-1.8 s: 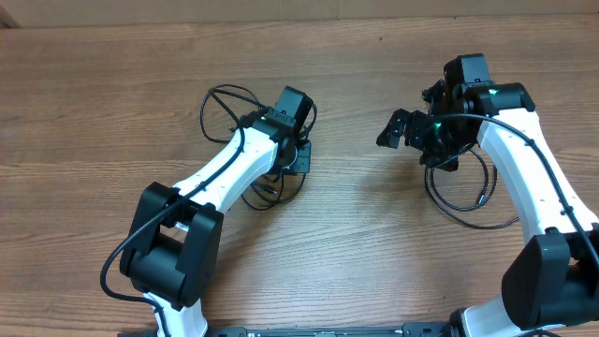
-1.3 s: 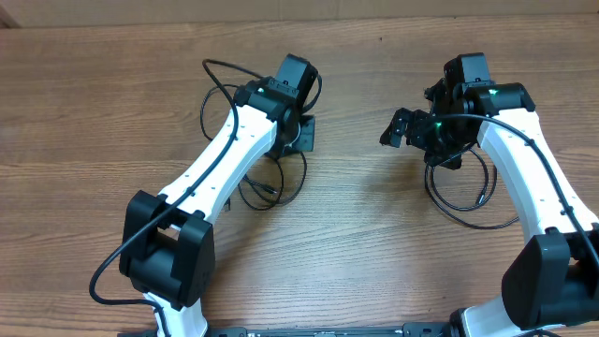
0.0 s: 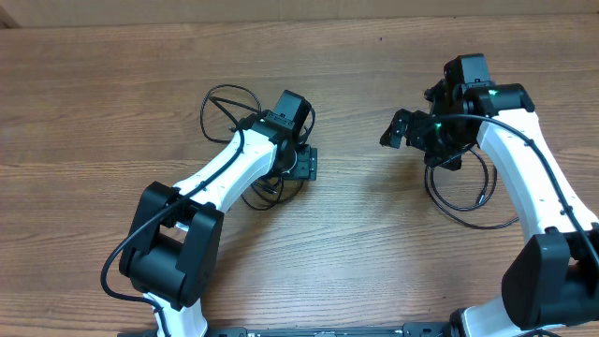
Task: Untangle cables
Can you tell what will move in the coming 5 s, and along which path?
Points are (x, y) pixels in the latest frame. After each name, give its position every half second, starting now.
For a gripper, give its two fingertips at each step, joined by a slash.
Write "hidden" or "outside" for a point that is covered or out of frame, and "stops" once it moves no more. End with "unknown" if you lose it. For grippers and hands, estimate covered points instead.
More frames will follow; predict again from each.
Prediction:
robot's left gripper: (278, 171)/(310, 170) (276, 141)/(306, 136) (284, 123)/(311, 115) (295, 139)/(312, 137) (301, 146)/(310, 146) (302, 147)/(309, 147) (304, 151)/(304, 151) (304, 150)/(305, 150) (307, 150)/(307, 150) (304, 148)/(315, 154) (308, 153)/(309, 153)
robot's right gripper: (384, 144)/(423, 158) (382, 149)/(420, 164) (381, 149)/(420, 164) (381, 150)/(420, 164) (381, 149)/(420, 165) (380, 164)/(418, 180) (371, 176)/(404, 198) (367, 175)/(400, 197) stops

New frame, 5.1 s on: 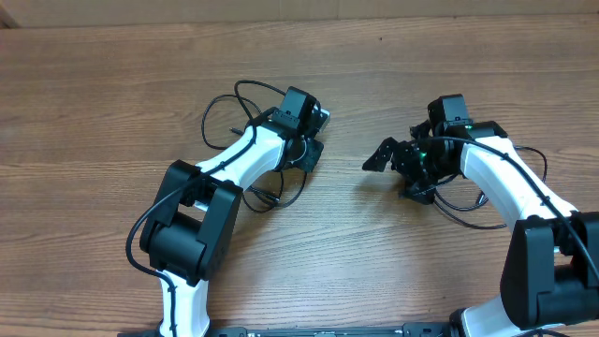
black cable with slim plug: (251, 148) (250, 147) (249, 145) (247, 142) (246, 139) (240, 134) (226, 132) (209, 143) (189, 163) (178, 174) (177, 181)
robot's left gripper: (308, 155)/(308, 155) (303, 155)/(311, 158) (296, 158)/(297, 158) (300, 139)/(300, 139) (307, 119)/(307, 119) (281, 95)/(282, 95) (253, 82)/(253, 82) (242, 90)/(242, 89) (215, 117)/(215, 117) (201, 126)/(201, 126) (219, 148)/(219, 148)
robot's right gripper: (366, 169)/(398, 191) (368, 171)/(400, 193) (370, 174)/(403, 196) (360, 172)/(390, 195) (355, 169)/(382, 194) (343, 161)/(369, 184) (293, 174)/(324, 184) (268, 183)/(300, 186) (271, 177)/(300, 180) (275, 183)/(298, 186) (281, 182)/(296, 184)

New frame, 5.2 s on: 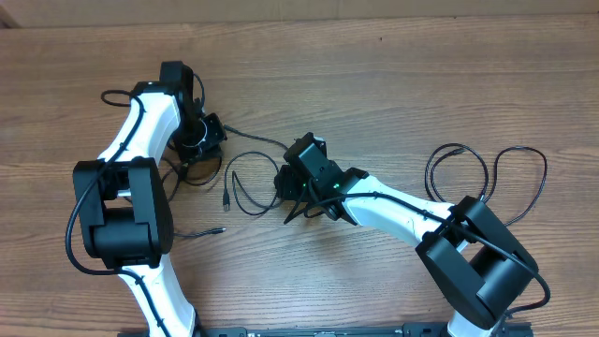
robot's left gripper: (218, 155)/(221, 154) (204, 155)/(231, 130) (184, 137)/(206, 104) (154, 147)/(184, 117) stops
robot's right gripper: (278, 182)/(298, 184) (271, 186)/(300, 188) (261, 183)/(284, 185) (237, 195)/(262, 191) (238, 192)/(264, 186) (238, 198)/(258, 193) (265, 191)/(271, 190) (266, 180)/(293, 177) (270, 174)/(285, 170) (279, 173)/(279, 173) (274, 145)/(274, 145)

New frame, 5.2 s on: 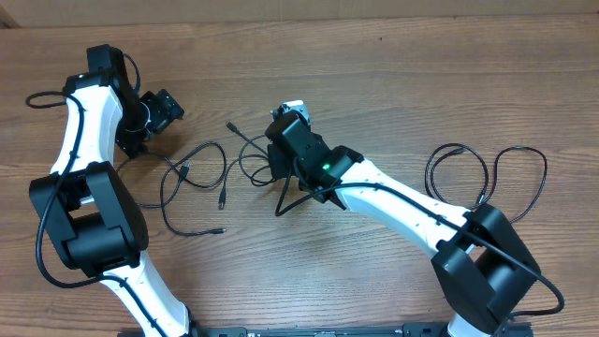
black USB cable: (258, 162) (272, 160) (284, 161) (288, 176) (283, 203) (283, 203) (283, 203) (283, 203) (282, 204) (284, 210) (289, 217)
robot's right gripper: (284, 148)/(284, 148) (323, 151)/(337, 150) (319, 140)/(364, 141) (289, 124)/(328, 124) (286, 130)/(327, 130) (284, 168)/(316, 162) (295, 183)/(320, 174) (299, 187)/(317, 179) (294, 187)/(314, 175) (307, 193)/(307, 193) (304, 208)/(325, 194)

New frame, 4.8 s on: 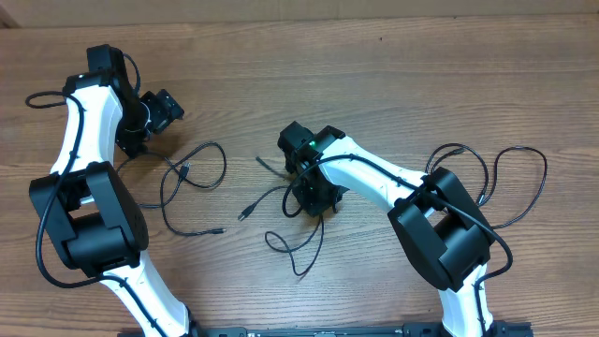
robot's right gripper: (318, 209)/(322, 205) (299, 201)/(318, 187) (294, 211)/(304, 200) (303, 202)/(311, 194) (314, 207)/(319, 201) (301, 203)/(320, 184) (300, 205)/(318, 187) (309, 203)/(311, 201) (310, 202)/(310, 202) (310, 203)/(310, 203) (313, 180)/(313, 180)

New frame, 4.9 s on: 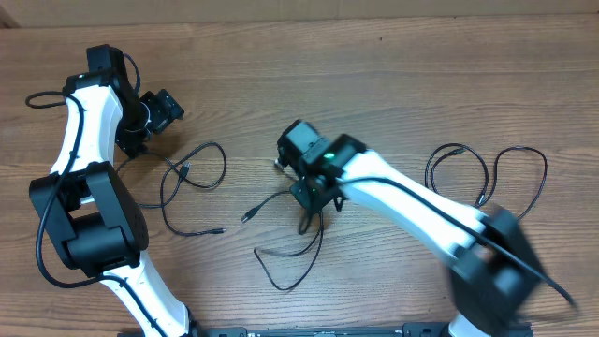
black USB cable: (289, 229) (320, 205) (359, 183) (422, 181) (442, 192) (420, 192) (401, 197) (405, 202) (405, 202) (405, 202) (409, 179)
robot's right gripper: (313, 191)/(313, 191) (364, 140)/(364, 140) (506, 105)/(506, 105) outside outside (545, 145)/(545, 145) (468, 140)/(481, 154) (418, 152)/(454, 171) (372, 179)/(411, 184) (382, 206)/(400, 205) (407, 171)/(407, 171)

